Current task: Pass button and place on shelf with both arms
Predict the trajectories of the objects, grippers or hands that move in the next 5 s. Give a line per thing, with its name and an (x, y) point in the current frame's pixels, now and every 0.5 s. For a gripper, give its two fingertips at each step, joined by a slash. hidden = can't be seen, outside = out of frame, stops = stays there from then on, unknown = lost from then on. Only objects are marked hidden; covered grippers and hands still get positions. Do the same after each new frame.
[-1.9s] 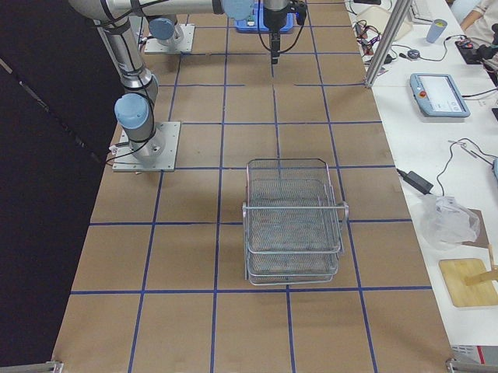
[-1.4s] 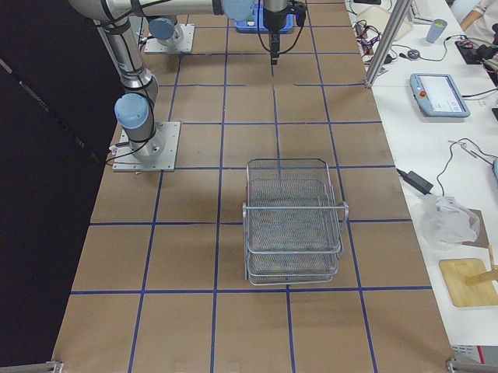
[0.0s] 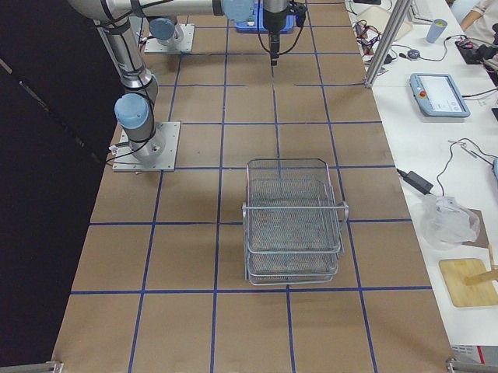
robot's left gripper: outside outside outside outside outside outside/(281, 0) (266, 9)/(281, 9) (266, 13)/(280, 13) (265, 17)/(279, 17) (263, 19)/(278, 19) (265, 20)/(276, 21)

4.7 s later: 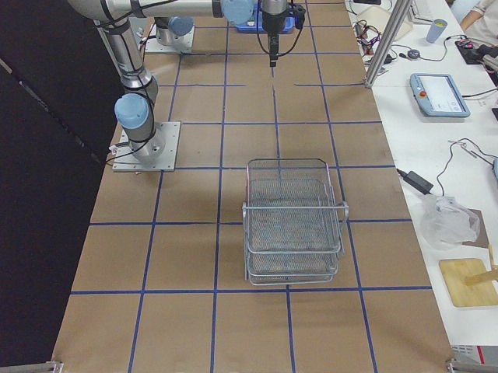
robot's left gripper: (263, 19)/(278, 20) (266, 21)/(273, 22) (265, 19)/(271, 20) (271, 8)/(277, 9) (280, 17)/(284, 17) (278, 31)/(280, 31) (277, 41)/(279, 41) (274, 45)/(276, 45) (271, 46)/(273, 46) stops
robot's right gripper: (272, 51)/(273, 66) (272, 51)/(273, 66) (272, 51)/(273, 66) (271, 48)/(273, 63) (269, 42)/(274, 58) (264, 40)/(277, 53) (258, 35)/(279, 43) (265, 39)/(289, 38) (265, 40)/(288, 37) (262, 40)/(284, 39) (261, 39)/(283, 38)

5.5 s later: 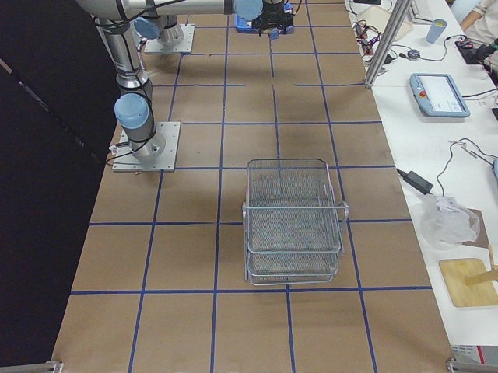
red and blue push button: (273, 33) (272, 31) (271, 30) (271, 30) (271, 30) (276, 39) (283, 52) (285, 94) (286, 148) (287, 169) (288, 179)
robot's left gripper: (271, 42)/(273, 42) (271, 41)/(273, 41) (271, 40)/(273, 40) (270, 39)/(273, 39) (265, 36)/(280, 35) (270, 28)/(289, 26) (274, 12)/(292, 11) outside outside outside outside
robot's right gripper: (261, 35)/(283, 34) (261, 34)/(283, 33) (266, 35)/(277, 34) (267, 35)/(276, 34) (267, 35)/(277, 34) (268, 37)/(278, 36) (279, 53)/(290, 52) (280, 91)/(291, 92) (280, 154)/(292, 155) (281, 173)/(292, 174) (280, 179)/(295, 180)

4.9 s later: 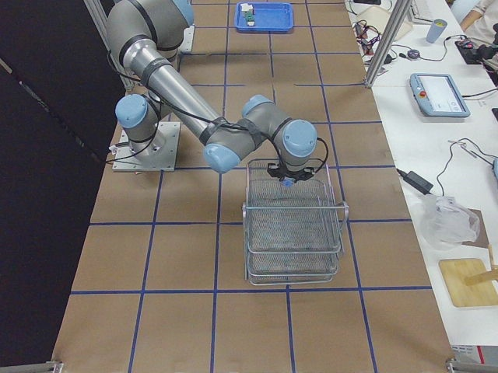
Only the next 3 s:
robot's right gripper: (281, 179)/(294, 180) (269, 161)/(295, 166) (263, 109)/(289, 118) (265, 54)/(287, 64) (267, 46)/(281, 60) (267, 48)/(274, 64) (271, 54)/(274, 69)

